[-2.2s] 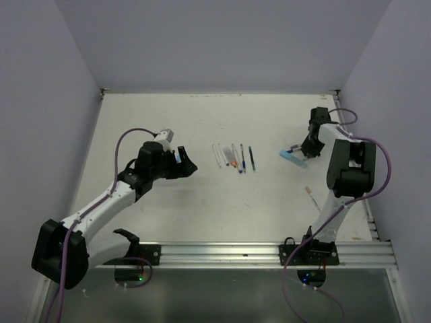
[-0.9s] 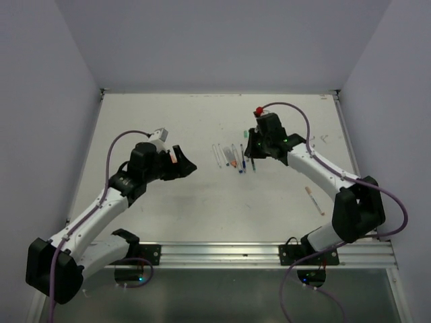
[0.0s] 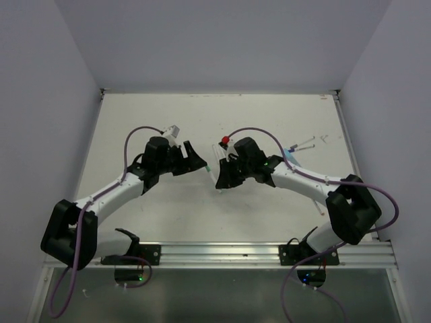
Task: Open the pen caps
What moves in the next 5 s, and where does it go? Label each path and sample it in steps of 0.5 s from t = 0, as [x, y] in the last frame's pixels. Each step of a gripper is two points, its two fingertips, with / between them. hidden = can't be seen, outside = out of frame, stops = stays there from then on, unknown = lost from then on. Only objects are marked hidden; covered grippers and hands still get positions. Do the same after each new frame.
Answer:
white marker with green tip: [214, 180] [207, 181] [208, 179] [209, 178] [208, 181] [206, 182] [204, 181] [207, 180] [224, 170] [248, 152] [255, 159]
green marker cap: [208, 169] [201, 170] [204, 168] [205, 167] [205, 168] [203, 169] [200, 169] hidden [188, 159] [182, 165] [185, 168]
robot's left gripper: [193, 167]/[206, 163] [198, 164]/[209, 161] [202, 163]/[210, 161] [207, 163]/[207, 163] [207, 165]/[207, 165] [202, 166]/[202, 166] [201, 165]/[201, 165] [199, 162]/[200, 162] [188, 154]/[188, 154] [183, 162]/[183, 162] [184, 167]/[184, 167]
robot's right gripper: [217, 186]/[218, 186] [210, 187]/[212, 186] [210, 186]/[212, 185] [210, 184]/[212, 184] [207, 180]/[210, 179] [204, 180]/[204, 180] [201, 180]/[202, 180] [208, 178]/[209, 177] [222, 169]/[223, 168] [252, 145]/[253, 145] [255, 158]/[256, 158]

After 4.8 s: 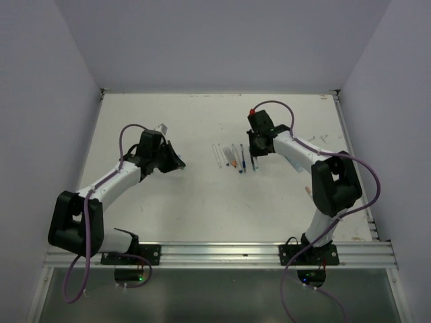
light blue highlighter: [292, 160] [292, 160] [292, 160] [292, 160] [292, 160] [292, 160] [292, 160] [292, 160] [291, 161] [288, 160] [269, 160]
robot's left gripper: [183, 165]/[183, 165] [190, 169]/[190, 169] [187, 160]/[187, 160] [181, 159]/[181, 159] [176, 159]/[183, 158] [176, 154]/[190, 151] [199, 155]/[214, 156] [203, 168]/[217, 169] stops
robot's right gripper: [255, 154]/[256, 154] [256, 160]/[258, 160] [257, 158]/[258, 158] [254, 162]/[256, 161] [253, 161]/[255, 161] [252, 154]/[261, 153] [279, 148]/[300, 149] [283, 151]/[303, 152] [280, 160]/[298, 162] [279, 161]/[290, 162] [277, 162]/[280, 162]

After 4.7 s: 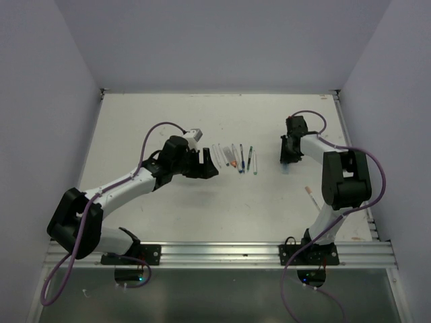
light blue highlighter: [286, 160] [258, 159] [238, 162] [231, 166] [231, 167] [226, 169] [221, 171] [217, 173] [215, 176] [214, 178] [212, 181]
light blue highlighter cap: hidden hidden [235, 153] [228, 157] [227, 158] [222, 161] [218, 163] [214, 166] [206, 162] [197, 155] [187, 148]
robot's left gripper: [203, 170]/[218, 172] [204, 168]/[219, 169] [207, 161]/[223, 161] [214, 166]/[229, 164] [218, 163]/[229, 160] [218, 161]/[227, 158] [221, 160]/[224, 159] [217, 164]/[220, 163] [216, 162]/[218, 161] [214, 159]/[216, 158] [189, 146]/[192, 144]
robot's right gripper: [282, 162]/[285, 162] [259, 167]/[262, 166] [234, 166]/[237, 165] [227, 171]/[231, 170] [227, 173]/[230, 172] [223, 170]/[226, 170] [218, 171]/[221, 170] [214, 175]/[218, 174] [212, 178]/[217, 176] [214, 174]/[219, 172] [207, 187]/[211, 185]

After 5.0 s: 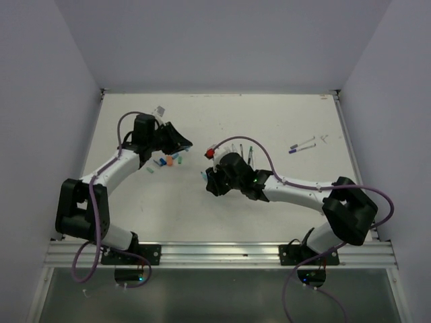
light blue highlighter: [212, 181] hidden hidden [249, 181] [249, 183] stops
light blue highlighter cap: [187, 148] [181, 163] [174, 177] [174, 181] [176, 179] [176, 178] hidden hidden hidden hidden hidden
robot's left gripper: [189, 146]/[192, 144] [178, 158]/[181, 157] [174, 175]/[177, 174] [173, 179]/[176, 177] [169, 178]/[178, 174] [166, 174]/[177, 169] [185, 175]/[196, 173] [193, 179]/[204, 178] [196, 180]/[206, 180] stops
robot's right gripper: [207, 187]/[211, 185] [220, 174]/[225, 172] [246, 183]/[251, 182] [248, 188]/[252, 187] [247, 188]/[253, 186] [248, 180]/[258, 178] [296, 151]/[307, 156] [316, 166]/[327, 173] [303, 184]/[313, 191] stops

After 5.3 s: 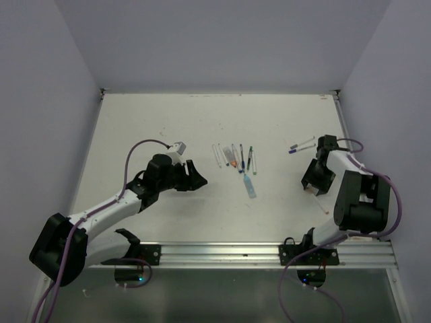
white marker with orange tip: [317, 201] [317, 201] [317, 202] [317, 202] [317, 202] [317, 202] [317, 202] [319, 197] [294, 174] [249, 155] [223, 157]
pale orange marker cap: [309, 190] [309, 190] [309, 191] [308, 192] [308, 192] [308, 192] [308, 192] [307, 193] [284, 180] [246, 167] [222, 170]
robot's left gripper: [196, 181]/[206, 181] [196, 182]/[206, 182] [196, 182]/[207, 182] [197, 183]/[207, 183] [198, 181]/[208, 181] [197, 181]/[207, 182] [198, 183]/[208, 183] [197, 184]/[207, 184] [197, 183]/[207, 182] [205, 179]/[212, 179] [210, 183]/[216, 183]
robot's right gripper: [306, 188]/[317, 194] [307, 189]/[317, 193] [304, 184]/[311, 188] [308, 159]/[322, 170] [313, 171]/[319, 191] [317, 181]/[316, 198] [314, 191]/[312, 204] [311, 197]/[311, 197] [293, 171]/[293, 171] [243, 165]/[243, 165] [221, 165]/[221, 165]

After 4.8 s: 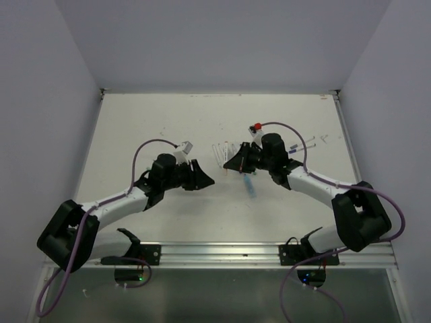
white marker with orange tip: [226, 158] [219, 159] [212, 162] [211, 159] [216, 153] [241, 142] [248, 149] [253, 156] [257, 161] stops
pale orange marker cap: [226, 172] hidden hidden hidden hidden hidden hidden hidden hidden [182, 203] [182, 203]
robot's left gripper: [208, 181]/[214, 181] [212, 181]/[219, 181] [215, 178]/[219, 178] [215, 178]/[216, 178] [209, 178]/[210, 178] [194, 188]/[194, 188] [184, 199]/[186, 199] [176, 200]/[188, 200] [180, 187]/[195, 188] [193, 180]/[208, 185] [194, 180]/[210, 185]
robot's right gripper: [225, 165]/[225, 165] [216, 168]/[217, 168] [210, 171]/[211, 171] [208, 169]/[210, 169] [211, 156]/[212, 156] [239, 152]/[240, 152] [258, 165]/[259, 165] [255, 165]/[263, 166] [288, 137]/[296, 141] [298, 146]/[305, 151] [298, 148]/[304, 153]

